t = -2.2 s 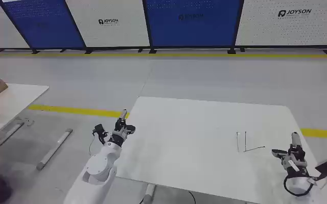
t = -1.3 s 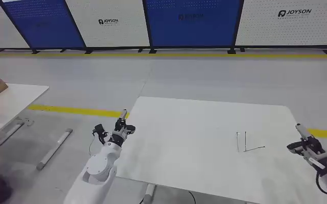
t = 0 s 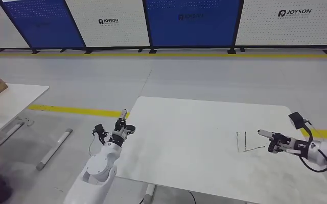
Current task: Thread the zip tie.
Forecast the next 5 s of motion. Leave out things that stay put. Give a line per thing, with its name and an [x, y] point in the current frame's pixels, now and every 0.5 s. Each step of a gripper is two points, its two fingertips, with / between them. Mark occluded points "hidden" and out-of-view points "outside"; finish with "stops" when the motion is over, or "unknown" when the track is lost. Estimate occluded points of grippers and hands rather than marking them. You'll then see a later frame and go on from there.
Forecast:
robot's right gripper: [258, 132]/[268, 146] [276, 138]/[277, 151] [268, 141]/[275, 154] [267, 141]/[276, 154] [256, 136]/[268, 149] [253, 138]/[266, 150] [252, 141]/[266, 151] [253, 139]/[267, 151] [256, 143]/[264, 150] [258, 143]/[263, 149] [259, 144]/[262, 147]

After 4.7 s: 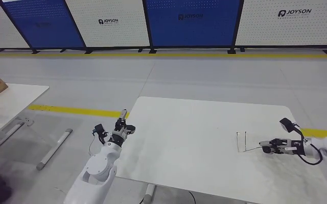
black zip tie: [254, 148] [253, 148] [252, 148] [251, 147] [246, 145] [240, 143] [234, 140] [225, 136] [217, 134] [203, 136] [193, 132]
robot's left gripper: [131, 127]/[125, 109] [131, 127]/[125, 109] [131, 127]/[125, 109] [131, 127]/[125, 109] [131, 127]/[125, 109] [131, 127]/[125, 109] [131, 127]/[125, 109] [153, 134]/[155, 118] [156, 135]/[158, 119] [179, 144]/[185, 131] [184, 146]/[190, 133]
robot's right gripper: [258, 144]/[262, 148] [259, 144]/[261, 147] [259, 144]/[261, 147] [260, 145]/[260, 145] [263, 141]/[263, 141] [255, 145]/[255, 145] [239, 138]/[239, 138] [236, 130]/[236, 130] [230, 132]/[230, 132] [209, 134]/[209, 134] [203, 131]/[203, 131]

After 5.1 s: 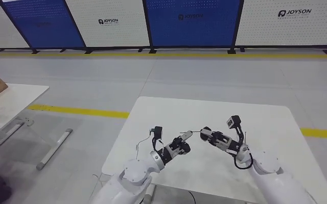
black zip tie: [192, 132] [191, 130] [191, 130] [191, 130] [191, 130] [191, 130] [190, 130] [190, 130] [190, 129] [182, 126] [172, 124]
robot's left gripper: [187, 145]/[191, 131] [188, 141]/[191, 127] [192, 137]/[194, 119] [191, 133]/[192, 116] [193, 124]/[193, 124] [194, 127]/[194, 125] [193, 132]/[196, 124] [195, 128]/[195, 128] [192, 126]/[192, 126] [182, 125]/[183, 125] [177, 118]/[177, 118]
robot's right gripper: [200, 130]/[200, 131] [199, 129]/[199, 129] [199, 129]/[199, 129] [199, 129]/[199, 129] [199, 129]/[199, 129] [199, 129]/[199, 129] [199, 129]/[199, 129] [199, 129]/[199, 129] [208, 126]/[204, 135] [224, 126]/[213, 137] [224, 126]/[213, 137]

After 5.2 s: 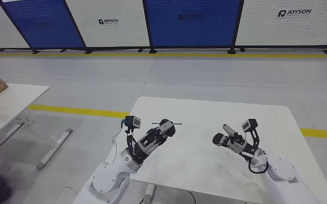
black zip tie: [167, 123] [178, 131] [185, 135] [179, 136] [185, 141] [191, 142] [191, 142] [187, 143] [191, 145] [194, 146] [194, 146]
robot's left gripper: [172, 121]/[172, 121] [186, 135]/[186, 135] [189, 136]/[189, 136] [183, 133]/[183, 133] [190, 139]/[190, 139] [198, 144]/[198, 144] [196, 142]/[196, 142] [179, 140]/[179, 140] [199, 146]/[199, 146] stops
robot's right gripper: [224, 126]/[213, 137] [224, 126]/[213, 137] [224, 126]/[213, 137] [224, 126]/[213, 137] [224, 126]/[213, 137] [224, 126]/[213, 137] [224, 126]/[213, 137] [224, 126]/[213, 137] [224, 126]/[213, 137] [222, 128]/[216, 137] [235, 128]/[238, 137]

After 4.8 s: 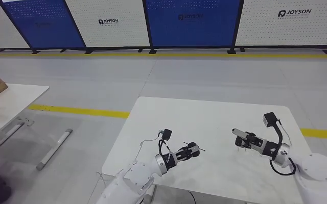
robot's right gripper: [232, 131]/[235, 139] [235, 128]/[238, 137] [248, 131]/[265, 141] [239, 142]/[255, 144] [231, 136]/[255, 142] [232, 135]/[258, 142] [228, 131]/[254, 139] [227, 133]/[255, 137] [226, 141]/[254, 139] [228, 141]/[255, 139] [233, 137]/[259, 137]

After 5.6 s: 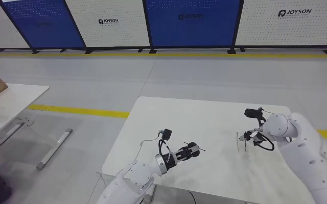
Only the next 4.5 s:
black zip tie: [246, 141] [246, 141] [246, 141] [246, 141] [245, 141] [247, 139] [255, 137] [255, 136] [252, 134] [249, 131]
robot's right gripper: [238, 139]/[254, 141] [239, 142]/[250, 144] [240, 143]/[250, 144] [240, 143]/[248, 144] [243, 142]/[243, 142] [243, 140]/[243, 140] [250, 137]/[251, 137] [250, 137]/[251, 137] [251, 127]/[251, 127] [244, 131]/[244, 131]

